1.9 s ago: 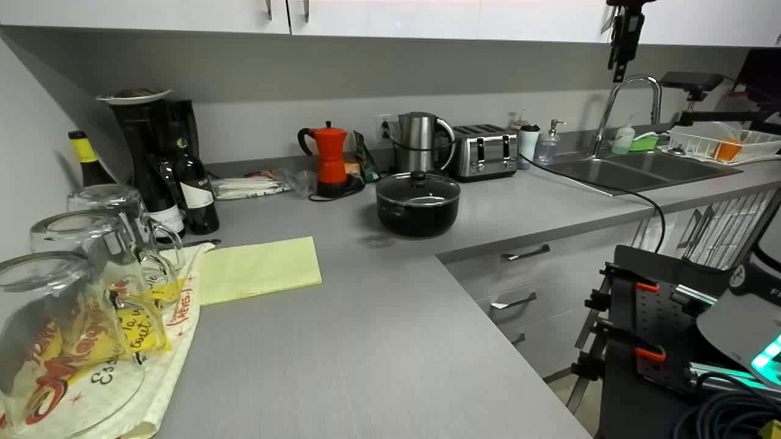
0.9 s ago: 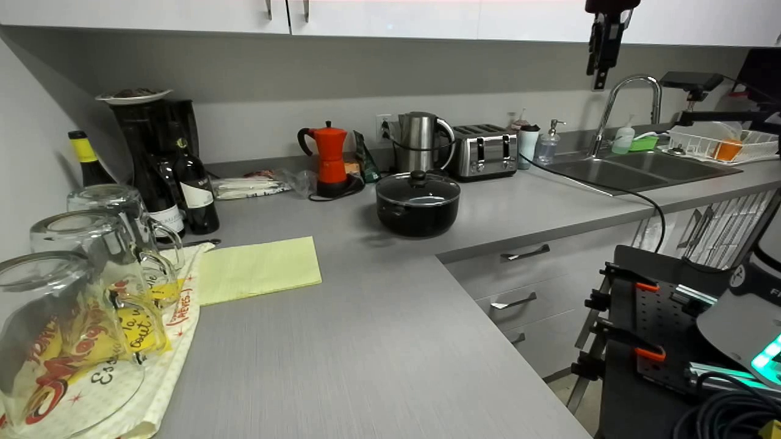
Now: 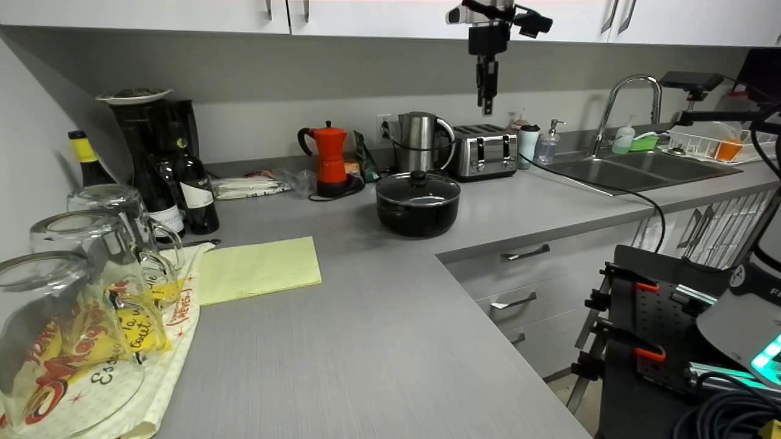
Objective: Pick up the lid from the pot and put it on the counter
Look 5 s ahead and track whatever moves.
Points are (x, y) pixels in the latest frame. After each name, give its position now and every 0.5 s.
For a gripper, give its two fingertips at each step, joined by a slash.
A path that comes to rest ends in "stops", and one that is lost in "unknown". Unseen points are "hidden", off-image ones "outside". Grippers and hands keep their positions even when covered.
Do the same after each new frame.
glass lid with black knob: (417, 188) (417, 188) (417, 188) (417, 188) (417, 188) (417, 188) (417, 188) (417, 188) (417, 188) (414, 182) (408, 165)
gripper: (482, 106)/(486, 116) (451, 125)/(454, 133) (440, 136)/(441, 144) (433, 142)/(432, 151) (426, 151)/(423, 162) (418, 160)/(415, 171) (418, 167)/(415, 178) (420, 171)/(417, 181) (418, 174)/(417, 181) (415, 173)/(414, 179) (407, 151)/(406, 157)

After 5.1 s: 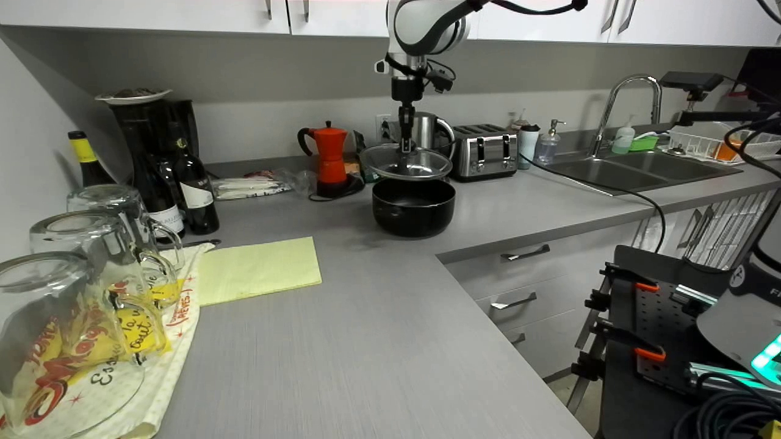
glass lid with black knob: (406, 161) (404, 155) (379, 163) (376, 217) (392, 266) (384, 274) (376, 283) (375, 290) stops
gripper: (407, 146)/(407, 151) (403, 135)/(406, 143) (376, 140)/(385, 150) (366, 195)/(381, 204) (381, 248)/(397, 256) (367, 261)/(382, 271) (363, 262)/(378, 272) (367, 270)/(381, 280) stops

